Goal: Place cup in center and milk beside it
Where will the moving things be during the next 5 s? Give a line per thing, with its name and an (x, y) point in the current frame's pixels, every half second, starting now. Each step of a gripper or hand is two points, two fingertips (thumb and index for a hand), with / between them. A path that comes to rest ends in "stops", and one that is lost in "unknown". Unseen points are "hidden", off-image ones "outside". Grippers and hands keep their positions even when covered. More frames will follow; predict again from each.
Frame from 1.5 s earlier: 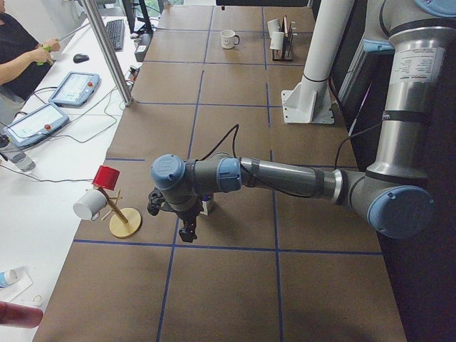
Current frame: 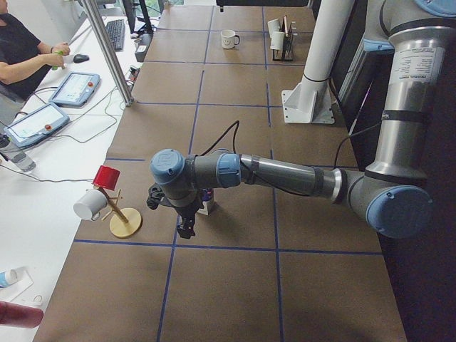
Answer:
white mug with dark handle: (229, 39) (229, 39) (229, 39) (228, 40) (226, 40) (217, 56) (208, 76) (207, 90) (208, 94) stops
human hand on the left: (61, 56)/(65, 66) (57, 53)/(63, 60) (54, 49)/(60, 55) (52, 51)/(58, 55) (50, 59)/(54, 61) outside outside outside outside outside outside
human hand on the right: (64, 45)/(69, 51) (59, 46)/(64, 52) (55, 48)/(60, 53) (52, 50)/(56, 56) (51, 55)/(54, 59) (51, 56)/(54, 59) (51, 56)/(54, 60) (51, 55)/(54, 59) (52, 54)/(54, 58) (52, 53)/(55, 56) (53, 51)/(55, 55)
robot's left gripper: (192, 234)/(201, 210) (189, 233)/(198, 209) (188, 231)/(198, 207) (188, 230)/(198, 206) (188, 230)/(198, 206) (188, 230)/(197, 206) (187, 231)/(197, 207) (187, 230)/(197, 206) (185, 223)/(194, 199) (181, 199)/(187, 176) (187, 191)/(194, 171)
robot's right gripper: (223, 16)/(222, 11) (223, 29)/(223, 24) (225, 39)/(225, 33) (227, 41)/(227, 36) (226, 39)/(226, 39) (216, 54)/(216, 54) (208, 75)/(208, 75) (209, 88)/(209, 87) (208, 90)/(211, 86) (197, 56)/(203, 52) (201, 51)/(205, 46)

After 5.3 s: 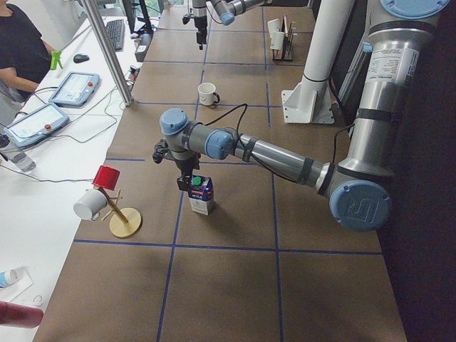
blue and white milk carton: (202, 195) (202, 195) (197, 172) (192, 146) (191, 124) (196, 109) (201, 96) stops
robot's left gripper: (189, 190)/(197, 171) (193, 194)/(201, 176) (196, 197)/(204, 179) (194, 169)/(197, 161) (187, 113)/(189, 107) (192, 93)/(193, 88) (200, 92)/(201, 87) (203, 94)/(203, 88) (197, 88)/(199, 77) (178, 83)/(181, 68) (161, 124)/(169, 107)
robot's right gripper: (202, 53)/(205, 48) (202, 55)/(205, 50) (202, 56)/(205, 51) (202, 56)/(205, 51) (201, 53)/(205, 49) (201, 53)/(204, 48) (201, 53)/(204, 48) (201, 53)/(204, 48) (200, 51)/(203, 46) (195, 30)/(198, 26) (200, 8)/(201, 2)

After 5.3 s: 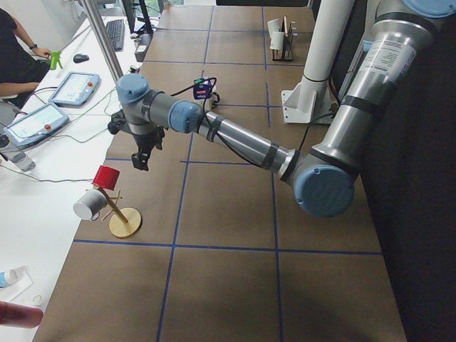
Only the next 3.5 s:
human hand on the left: (38, 83)/(40, 87) (41, 78)/(44, 81) (44, 73)/(49, 75) (46, 71)/(50, 72) (40, 83)/(43, 85) (39, 83)/(42, 85) (43, 78)/(47, 80) (53, 64)/(60, 67)
human hand on the right: (47, 56)/(52, 53) (46, 60)/(51, 59) (45, 63)/(51, 64) (45, 65)/(50, 68) (47, 65)/(50, 68) (47, 65)/(50, 68) (48, 64)/(51, 67) (48, 61)/(52, 64)
robot's left gripper: (147, 169)/(160, 150) (137, 229)/(153, 205) (140, 231)/(153, 206) (144, 227)/(154, 202) (146, 228)/(157, 203) (149, 233)/(161, 208) (153, 237)/(165, 212) (156, 234)/(168, 210)

